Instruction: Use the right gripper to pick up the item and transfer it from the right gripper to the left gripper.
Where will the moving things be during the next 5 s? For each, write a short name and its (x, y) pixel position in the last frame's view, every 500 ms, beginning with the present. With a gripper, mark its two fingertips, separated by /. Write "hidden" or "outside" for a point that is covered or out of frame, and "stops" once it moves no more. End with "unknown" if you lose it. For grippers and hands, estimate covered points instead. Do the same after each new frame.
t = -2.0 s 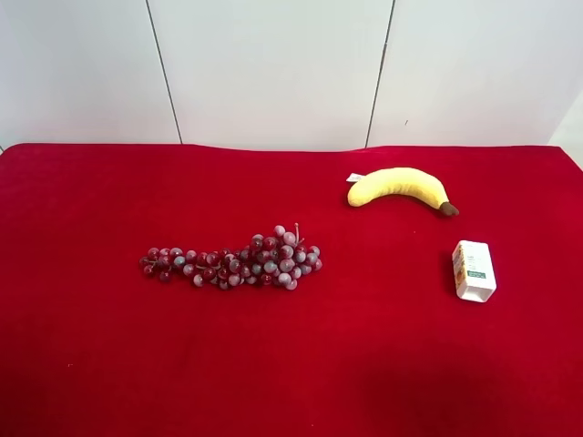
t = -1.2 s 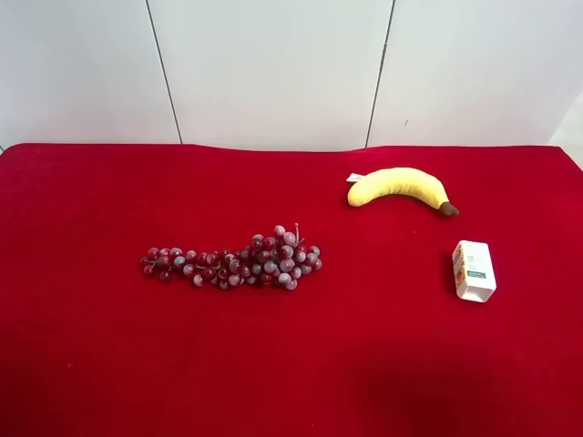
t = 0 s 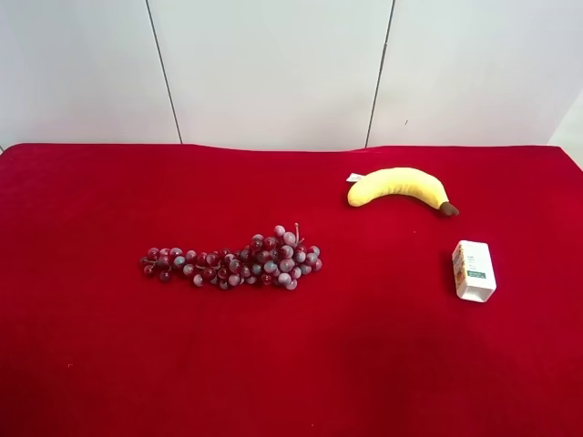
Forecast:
small white drink carton: (474, 270) (474, 270) (474, 270) (474, 270) (474, 270) (473, 270) (472, 270) (463, 261) (449, 246) (399, 230) (328, 215)
right gripper: outside (528, 243)/(581, 246) (495, 266)/(581, 268) (470, 279)/(559, 277) (450, 285)/(528, 280) (448, 287)/(510, 282) (455, 288)/(500, 283) (452, 282)/(485, 274) (441, 271)/(469, 259) (399, 258)/(422, 244) (338, 245)/(357, 232)

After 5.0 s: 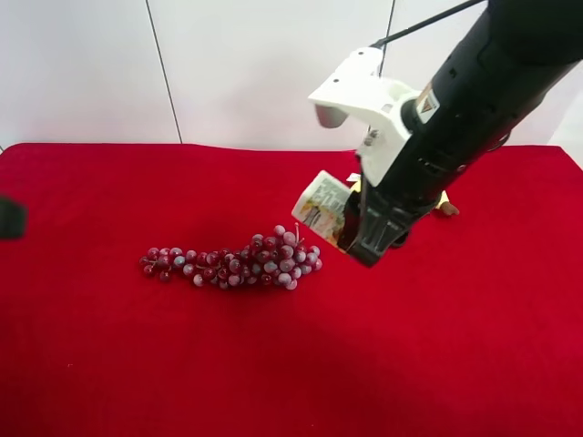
small white drink carton: (332, 214) (293, 225) (251, 208) (235, 198) (231, 196) stops
left gripper: (24, 221)/(0, 273) (115, 151)/(68, 213) (153, 132)/(114, 207) (174, 143)/(135, 217) (210, 137)/(167, 211) (236, 134)/(189, 206) (238, 142)/(194, 202) (230, 154)/(197, 196) (224, 162)/(199, 192) stops
right gripper: (341, 244)/(360, 231) (307, 259)/(325, 243) (262, 244)/(281, 228) (246, 236)/(265, 219) (243, 234)/(261, 218) (241, 233)/(260, 217) (237, 235)/(261, 214) (230, 241)/(266, 209) (238, 240)/(281, 204) (309, 231)/(354, 196) (445, 289)/(490, 226)

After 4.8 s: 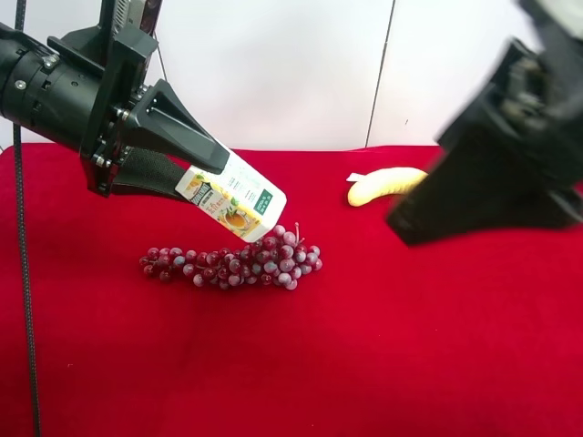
small white drink carton: (230, 191) (230, 191) (230, 190) (231, 190) (228, 188) (143, 170) (43, 169) (46, 188) (79, 208) (89, 228) (90, 229)
left gripper: (224, 163)/(199, 193) (224, 163)/(199, 193) (224, 163)/(199, 193) (224, 163)/(199, 192) (220, 164)/(196, 190) (137, 152)/(112, 171) (46, 159)/(23, 171) (54, 182)/(32, 187) (90, 203)/(67, 202) (105, 219)/(62, 215) (74, 191)/(20, 185)
right gripper: (395, 231)/(446, 193) (545, 405)/(577, 292) (562, 414)/(581, 305) outside outside outside outside outside outside outside outside

